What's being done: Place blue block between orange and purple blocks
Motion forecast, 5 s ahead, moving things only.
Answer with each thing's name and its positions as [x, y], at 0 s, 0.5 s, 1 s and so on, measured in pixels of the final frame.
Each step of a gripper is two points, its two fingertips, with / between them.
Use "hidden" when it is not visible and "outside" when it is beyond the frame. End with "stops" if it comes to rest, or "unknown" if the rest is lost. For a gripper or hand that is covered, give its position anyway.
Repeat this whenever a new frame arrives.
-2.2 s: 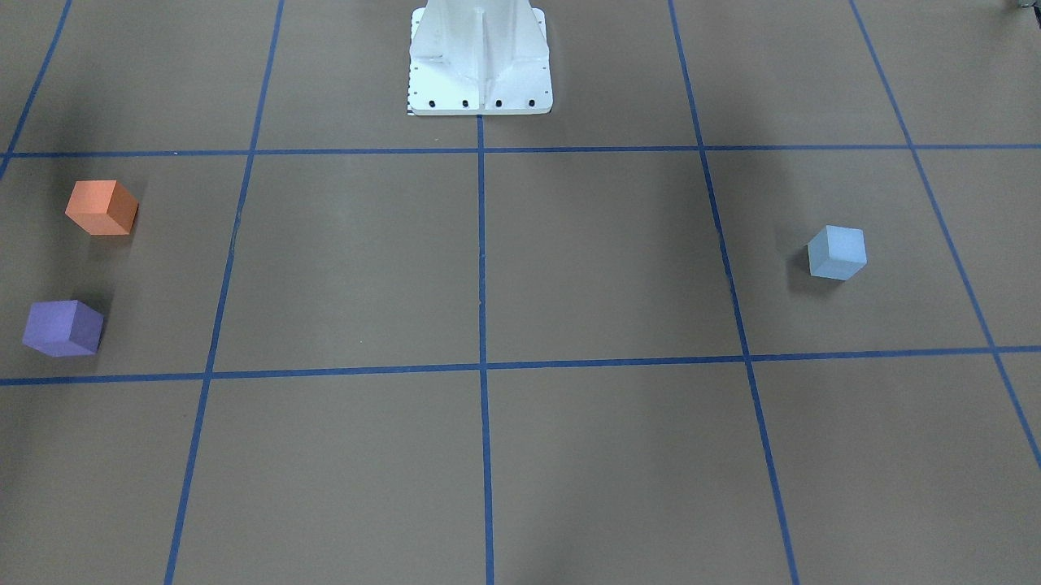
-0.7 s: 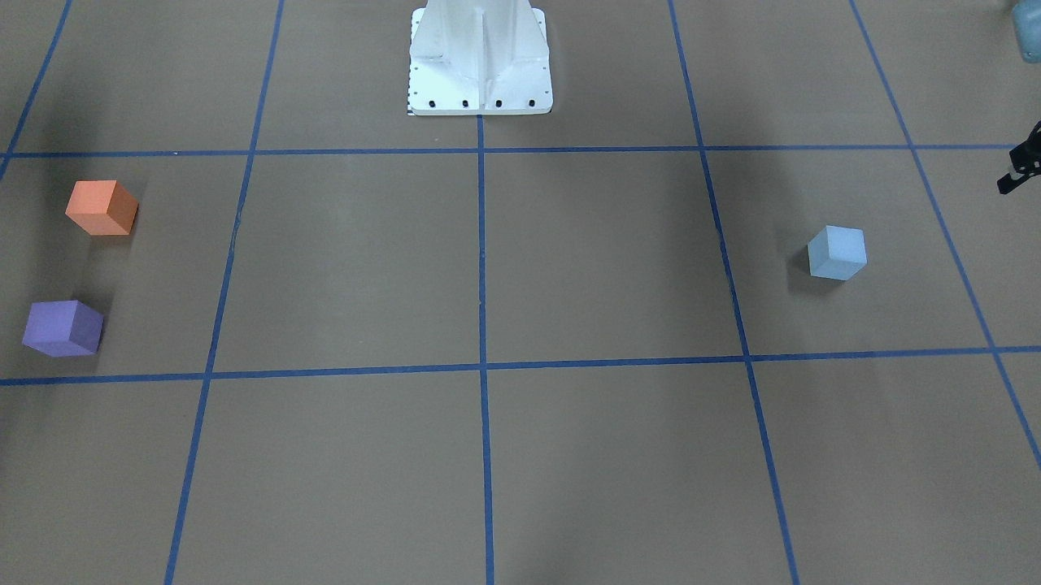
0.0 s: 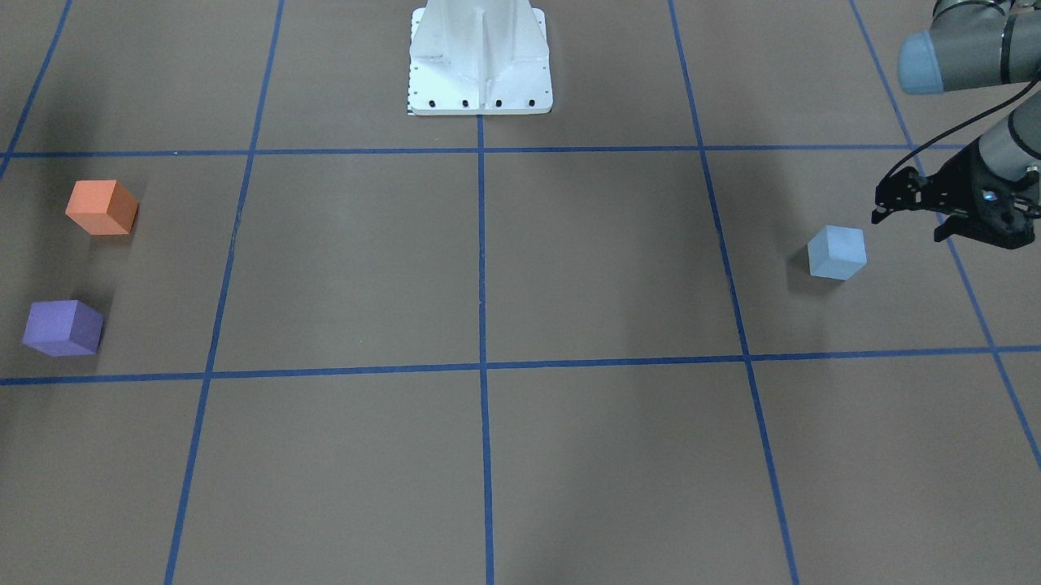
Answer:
light blue block: [836, 252] [836, 252] [836, 252] [834, 252] [823, 253] [773, 252] [637, 244] [498, 244] [429, 257] stops
robot's left gripper: [937, 236]/[879, 219] [901, 250]/[845, 236] [883, 252]/[828, 241] [868, 256]/[818, 247] [846, 252]/[815, 246] [802, 249]/[774, 248] [659, 237]/[630, 238] [498, 237]/[467, 239] [443, 251]/[412, 252] [444, 252]/[410, 253] [451, 248]/[393, 248]

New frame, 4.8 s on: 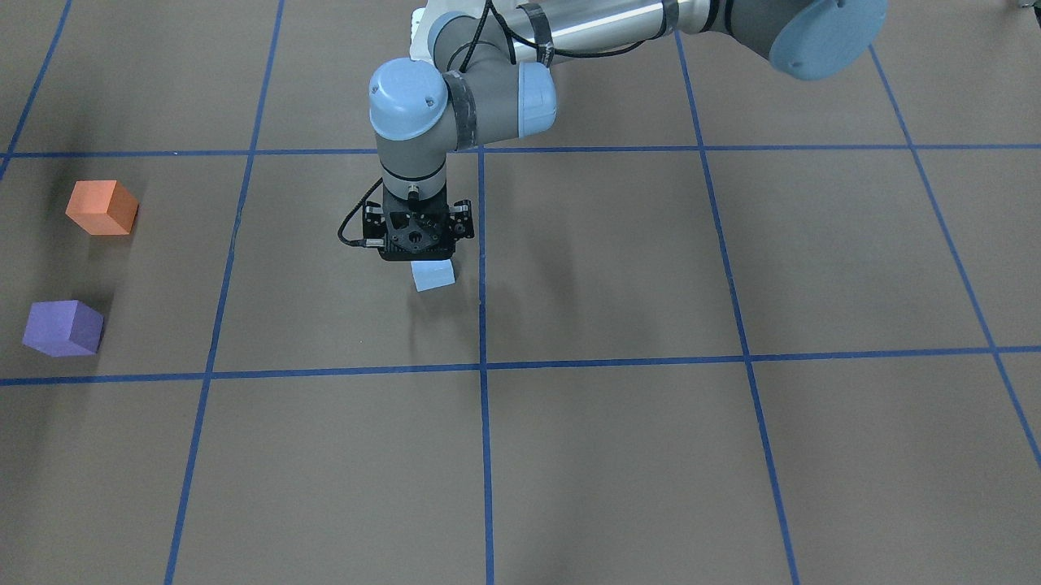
light blue block: [429, 262] [429, 262] [429, 262] [429, 262] [429, 262] [429, 262] [429, 262] [426, 262] [388, 261] [334, 258] [193, 248]
robot's left gripper: [450, 248]/[396, 249] [482, 243]/[422, 243] [610, 229]/[551, 227] [715, 227]/[656, 223] [743, 220]/[684, 218] [744, 221]/[686, 219] [744, 219]/[685, 218] [746, 219]/[687, 218] [747, 218]/[688, 217] [755, 216]/[697, 214] [762, 214]/[704, 214]
robot's right gripper: outside [21, 242]/outside [193, 273]/[129, 283] [390, 261]/[328, 269] [454, 260]/[394, 270] [457, 261]/[400, 274] [464, 253]/[408, 268] [464, 254]/[411, 269] [452, 260]/[420, 269] [354, 254]/[320, 260] [212, 248]/[177, 246]

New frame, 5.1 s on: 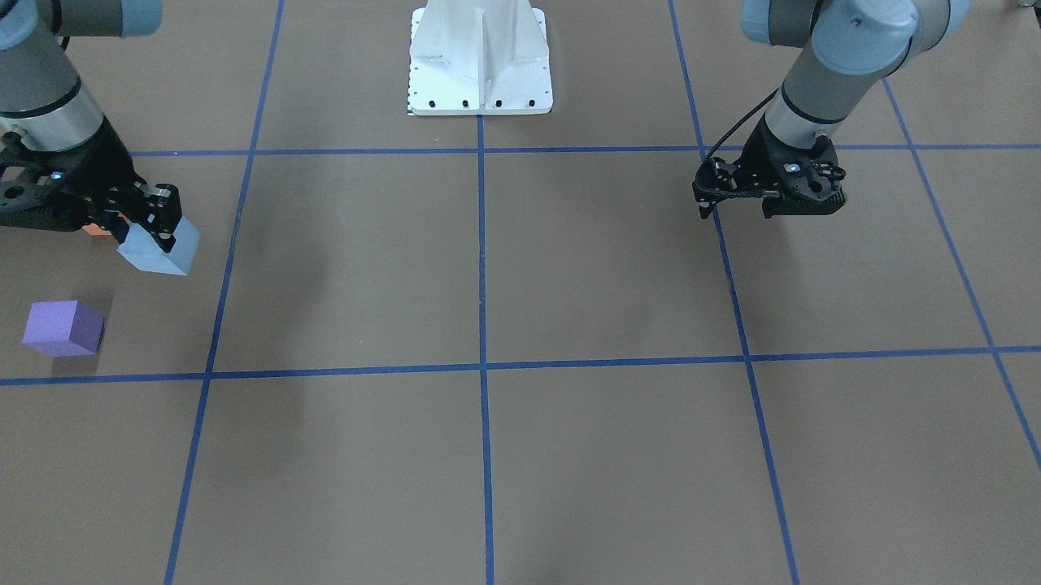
light blue block: [159, 245] [88, 244] [78, 252] [76, 259] [74, 262] [72, 266] [75, 268] stops
robot's right gripper: [182, 247]/[147, 244] [104, 246]/[70, 241] [91, 254]/[57, 248] [95, 266]/[64, 261] [90, 273]/[60, 269] [91, 272]/[61, 268] [96, 277]/[66, 275] [102, 277]/[67, 275] [106, 274]/[64, 272] [112, 270]/[60, 269] [108, 253]/[49, 254]

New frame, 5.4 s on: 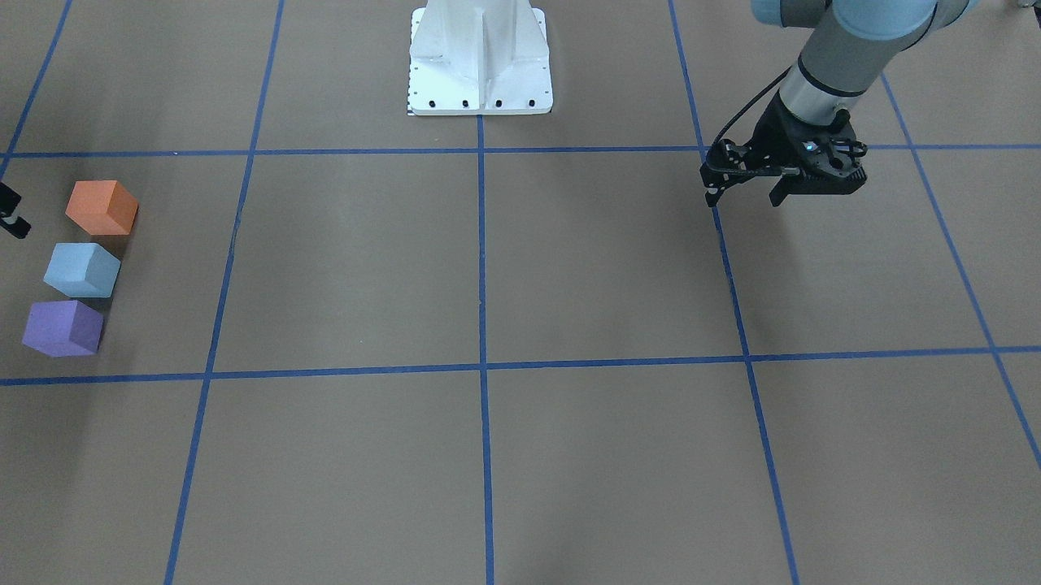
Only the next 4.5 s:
robot's left gripper: [772, 203]/[713, 202] [898, 203]/[835, 198] outside/[1014, 208] outside stops
robot's right gripper: [43, 234]/outside outside outside outside outside outside stops

